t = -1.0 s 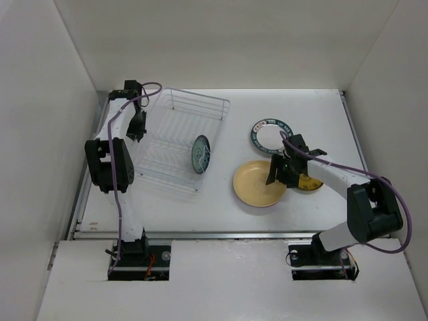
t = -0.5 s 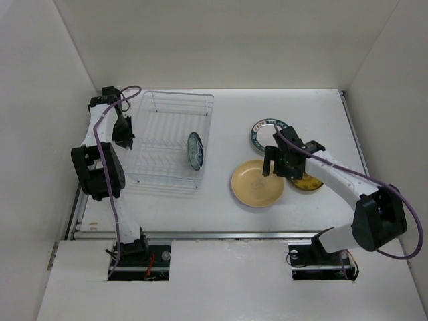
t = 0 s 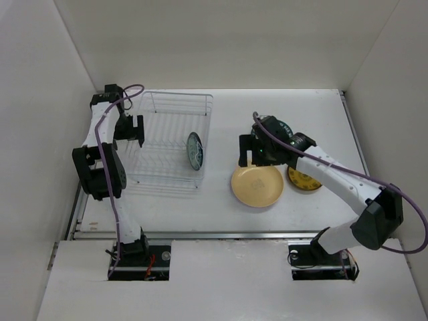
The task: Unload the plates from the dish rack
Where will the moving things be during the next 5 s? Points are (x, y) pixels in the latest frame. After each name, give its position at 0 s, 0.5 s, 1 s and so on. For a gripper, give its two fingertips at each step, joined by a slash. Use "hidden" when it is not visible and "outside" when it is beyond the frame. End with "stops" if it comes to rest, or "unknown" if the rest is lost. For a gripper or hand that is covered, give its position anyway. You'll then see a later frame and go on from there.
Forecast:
small teal patterned plate: (195, 151) (195, 151) (195, 152) (187, 142) (196, 108) (218, 131) (231, 126) (301, 159) (306, 171) stops
white wire dish rack: (171, 140) (171, 140) (171, 140) (168, 142) (168, 142) (168, 142) (168, 142) (168, 142) (168, 142) (168, 142) (162, 140)
robot's left gripper: (118, 149)/(141, 146) (155, 108)/(181, 117) (180, 139)/(192, 146) (182, 130)/(183, 131) (178, 95)/(180, 96) (203, 120)/(204, 121) (190, 115)/(211, 122) (117, 114)/(144, 116) (112, 141)/(137, 144) (121, 150)/(127, 150) (123, 156)/(125, 156)
robot's right gripper: (241, 162)/(263, 161) (238, 150)/(259, 151) (248, 154)/(270, 157) (248, 154)/(270, 157) (227, 147)/(245, 145) (224, 131)/(236, 132) (239, 130)/(240, 130) (316, 165)/(317, 166) (310, 174)/(317, 191) (305, 175)/(314, 195) (315, 150)/(325, 170)

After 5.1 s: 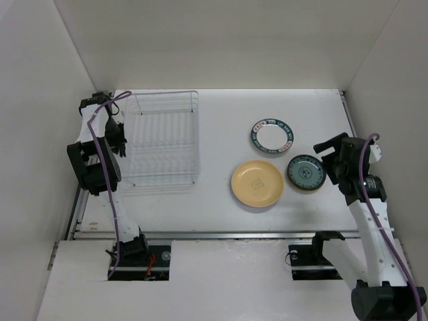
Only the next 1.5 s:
robot's left gripper: (123, 156)/(125, 156) (103, 144)/(127, 137) (68, 126)/(99, 116) (74, 141)/(105, 132)
robot's right gripper: (317, 146)/(328, 166) (334, 124)/(353, 143) (406, 137)/(426, 163) (411, 145)/outside

